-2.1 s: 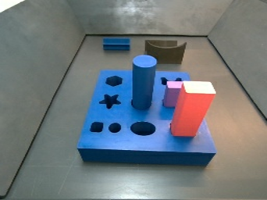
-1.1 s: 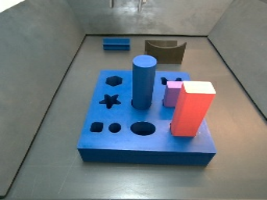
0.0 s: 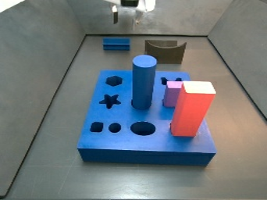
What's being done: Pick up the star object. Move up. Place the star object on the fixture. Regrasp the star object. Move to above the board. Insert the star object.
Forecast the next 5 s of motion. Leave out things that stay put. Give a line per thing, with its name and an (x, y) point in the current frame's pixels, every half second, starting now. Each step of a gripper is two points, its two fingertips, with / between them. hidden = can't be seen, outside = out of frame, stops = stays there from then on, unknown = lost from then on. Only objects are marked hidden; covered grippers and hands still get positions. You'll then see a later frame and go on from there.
blue star peg: (116, 44) (116, 44) (116, 44) (116, 44) (117, 44) (117, 44) (117, 45) (118, 41) (117, 31) (117, 21) (116, 8)
gripper: (135, 31)/(117, 25) (131, 41)/(118, 33) (128, 48)/(120, 39) (125, 52)/(122, 43) (123, 53)/(123, 43) (123, 50)/(123, 45) (124, 50)/(124, 46) (125, 46)/(125, 42) (124, 36)/(124, 32) (125, 25)/(125, 22) (124, 12)/(124, 10)

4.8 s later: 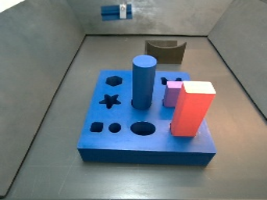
blue star peg: (116, 13) (116, 1) (124, 12) (134, 24) (147, 32) (150, 29) (165, 11) (168, 6) (166, 12) (165, 24) (165, 38)
gripper: (124, 18)/(124, 15) (123, 2)/outside (132, 15)/(129, 12) (146, 28)/(139, 25) (158, 35)/(149, 33) (158, 28)/(148, 27) (173, 3)/(161, 5) (174, 2)/(161, 3) (172, 10)/(160, 10) (170, 32)/(159, 32) (170, 46)/(159, 46)

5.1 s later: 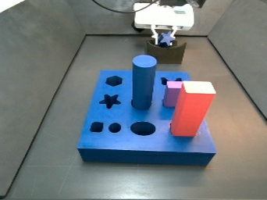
gripper: (170, 47)/(159, 47) (178, 39)/(154, 39) (182, 20)/(157, 19) (188, 4)/(160, 1) (192, 2)/outside (190, 2)/outside (189, 1)/outside outside outside outside (179, 19)/(153, 18)

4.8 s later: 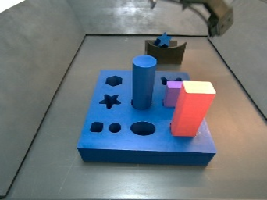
blue star peg: (163, 41) (163, 41) (163, 41) (163, 41) (162, 32) (161, 22) hidden hidden hidden hidden hidden
gripper: (181, 11)/(154, 10) (177, 30)/(152, 30) (176, 44)/(152, 44) (176, 44)/(153, 45) (168, 36)/(157, 36) (166, 16)/(154, 17) outside outside outside outside outside

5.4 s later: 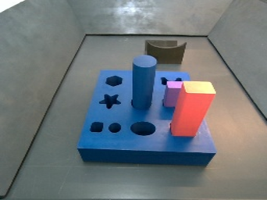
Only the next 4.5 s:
blue star peg: hidden hidden (112, 15) (109, 42) (110, 64) (110, 76) (110, 82) (109, 85) (109, 87) (110, 89)
gripper: outside outside (122, 1)/outside (122, 47)/(100, 44) (122, 67)/(102, 62) (121, 81)/(105, 73) (120, 83)/(105, 75) (119, 89)/(105, 80) (117, 92)/(105, 82) (118, 94)/(106, 85)

